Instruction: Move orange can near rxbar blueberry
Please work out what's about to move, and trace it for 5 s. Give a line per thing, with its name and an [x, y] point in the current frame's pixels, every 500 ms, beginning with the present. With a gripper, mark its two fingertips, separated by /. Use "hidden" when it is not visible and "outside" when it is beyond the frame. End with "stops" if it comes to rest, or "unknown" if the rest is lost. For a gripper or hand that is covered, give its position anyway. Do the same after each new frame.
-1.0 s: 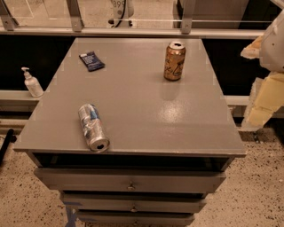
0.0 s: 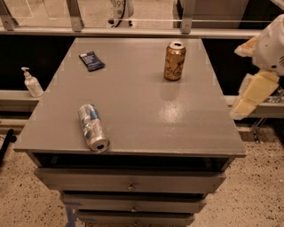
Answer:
orange can: [175, 61] [175, 61] [175, 61] [175, 61] [175, 61] [175, 61] [172, 61] [174, 55] [170, 42] [155, 32] [144, 31]
robot gripper with yellow fingers: [233, 116]/[236, 51] [215, 101]/[228, 50] [201, 94]/[219, 49] [190, 87]/[209, 48] [176, 79]/[195, 47] [161, 71]/[180, 46] [158, 64]/[168, 52] [162, 58]/[169, 48] [158, 45]/[166, 36] [143, 34]/[151, 26] [133, 33]/[141, 25]

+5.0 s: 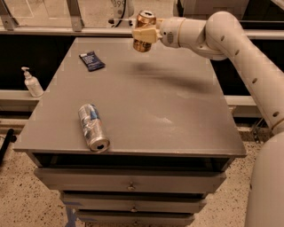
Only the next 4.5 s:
orange can: [144, 31] [130, 32] [114, 35] [111, 41] [108, 46] [107, 48] stops
robot gripper with yellow fingers: [133, 33]/[141, 25] [118, 35]/[126, 26] [102, 39]/[109, 29] [100, 45]/[106, 35] [97, 49]/[104, 39] [95, 51]/[102, 41] [96, 52]/[103, 42] [100, 54]/[111, 39] [104, 60]/[127, 34] [117, 58]/[142, 35]

